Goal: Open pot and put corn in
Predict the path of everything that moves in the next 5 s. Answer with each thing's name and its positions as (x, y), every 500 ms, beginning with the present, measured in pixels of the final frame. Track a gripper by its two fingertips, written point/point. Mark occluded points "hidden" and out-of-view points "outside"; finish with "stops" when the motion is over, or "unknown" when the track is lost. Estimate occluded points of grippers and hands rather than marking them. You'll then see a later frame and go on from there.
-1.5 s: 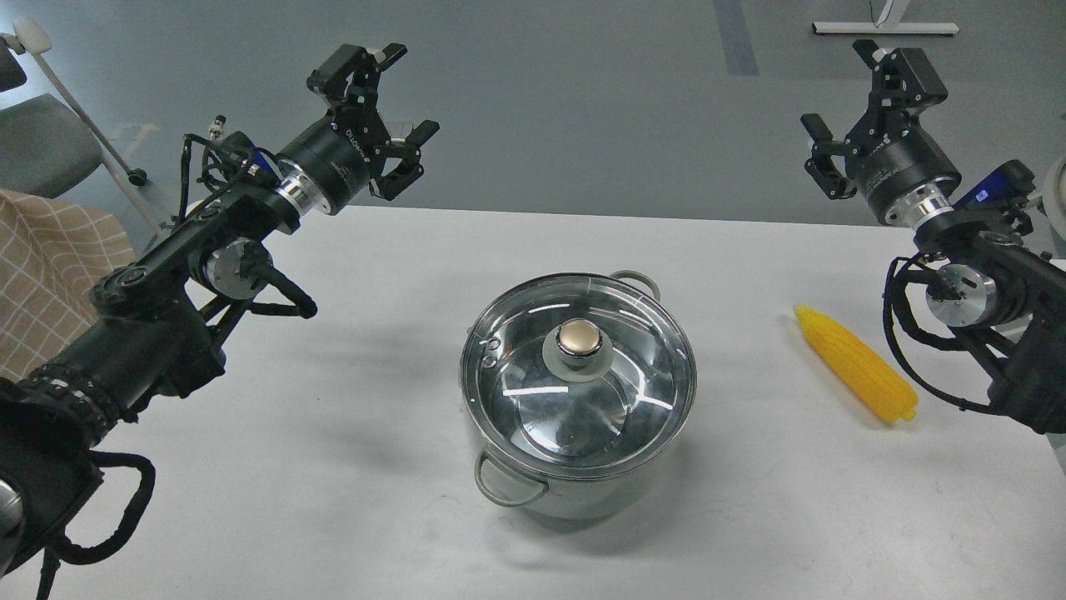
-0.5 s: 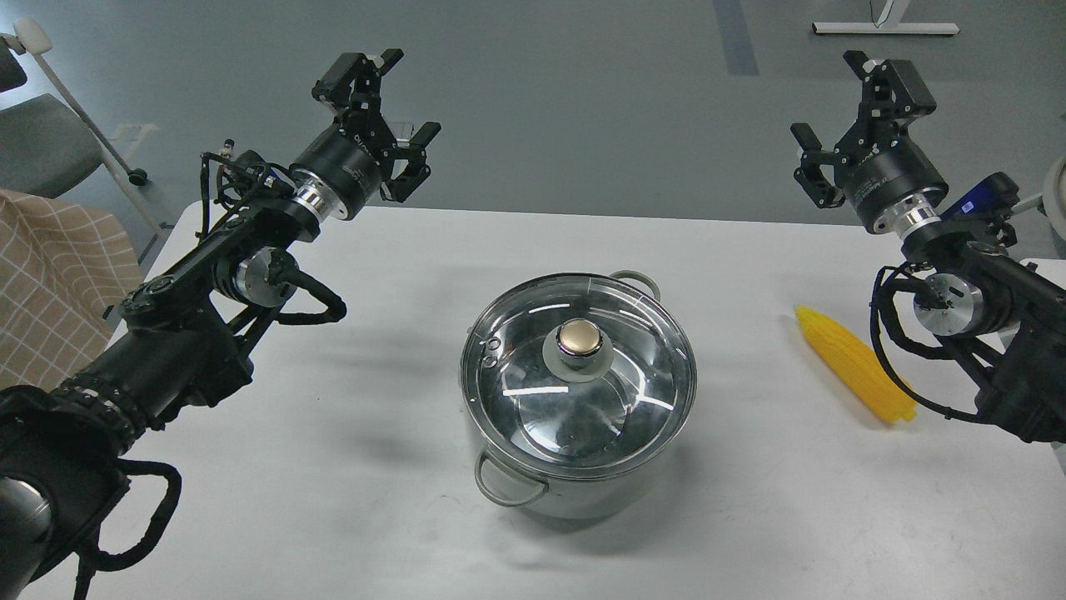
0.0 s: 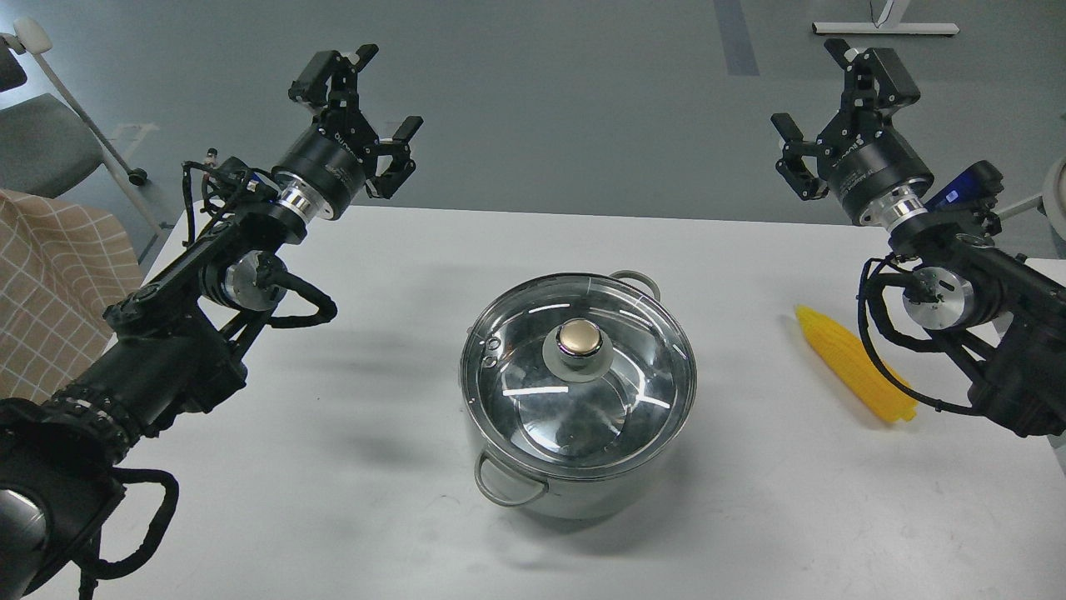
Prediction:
glass pot lid with brass knob: (578, 373) (578, 373) (578, 373) (578, 373) (578, 373) (578, 373) (578, 373) (578, 373) (581, 365) (559, 313) (360, 221)
robot's left gripper: (368, 49)/(413, 114) (375, 41)/(420, 108) outside/(445, 31) (589, 233)/(552, 159) (629, 347)/(601, 270) (634, 358)/(604, 290) (612, 362)/(585, 305) (611, 363)/(585, 309) (603, 338)/(601, 334) (602, 265)/(602, 265) (380, 168)/(380, 168)
robot's right gripper: (835, 43)/(782, 112) (838, 43)/(785, 111) (885, 49)/(831, 117) (907, 84)/(855, 149) (904, 94)/(853, 158) stops

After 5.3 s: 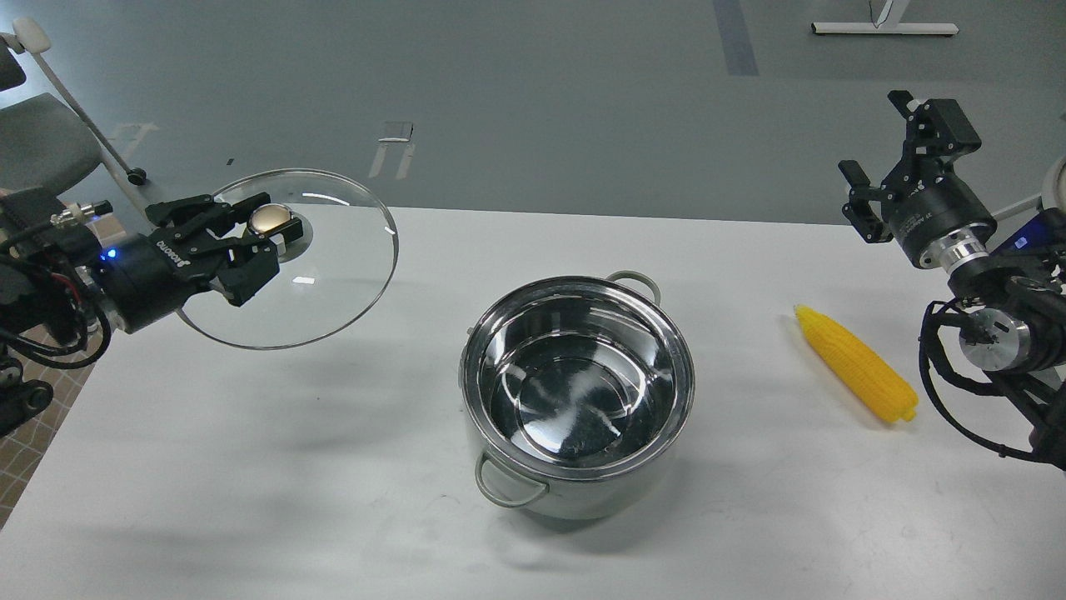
glass pot lid with brass knob: (286, 258) (273, 325) (280, 344) (283, 357) stops
yellow corn cob: (858, 365) (858, 365) (858, 365) (858, 365) (858, 365) (858, 365) (858, 365) (858, 365) (853, 368) (862, 283) (742, 243)
robot's left gripper: (286, 211)/(286, 211) (270, 282)/(270, 282) (282, 309)/(280, 308) (290, 317)/(271, 311) (296, 327)/(245, 314) (233, 163)/(188, 173) outside/(223, 11) outside/(244, 5) outside/(252, 8) outside/(248, 17) outside/(249, 16)
robot's right gripper: (900, 95)/(849, 159) (898, 105)/(847, 168) (897, 105)/(847, 168) (897, 106)/(847, 169) (898, 107)/(848, 169) (913, 86)/(869, 152) (884, 168)/(912, 202) (875, 325)/(932, 317) (828, 365)/(843, 360) (845, 324)/(845, 324) (737, 140)/(737, 140)

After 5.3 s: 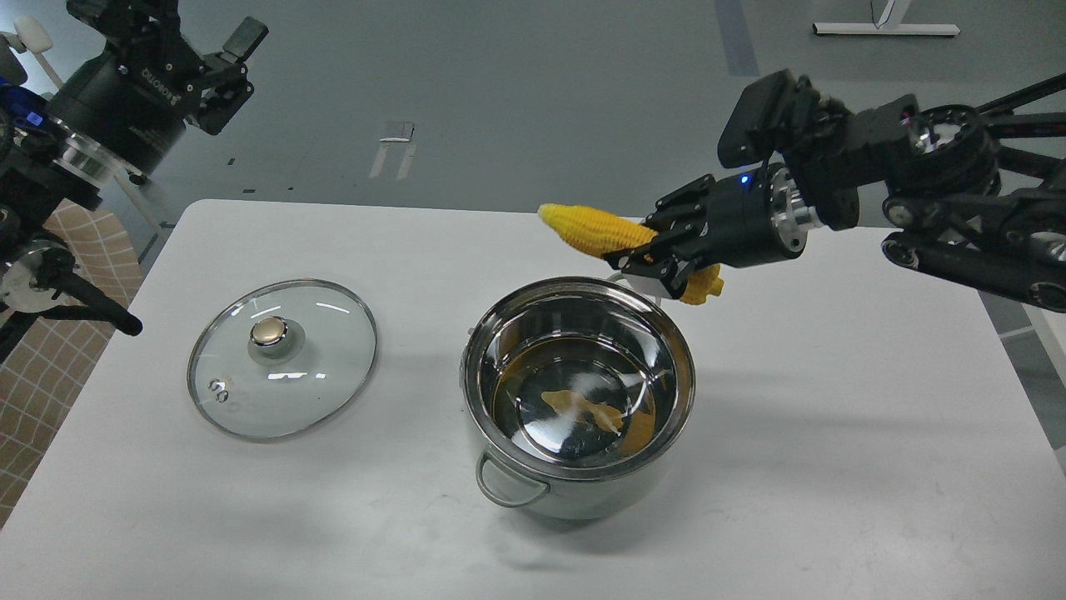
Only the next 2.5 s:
yellow corn cob: (633, 250) (589, 332) (588, 353) (585, 374) (583, 388) (583, 387)
robot's left gripper: outside/(254, 17) outside/(258, 18) outside/(258, 20) outside/(257, 20) outside/(265, 25) (275, 4)/(321, 76)
robot's right gripper: (620, 247)/(620, 247) (575, 351)/(575, 351) (570, 375)/(585, 340) (569, 384)/(592, 330) (548, 196)/(594, 156) outside

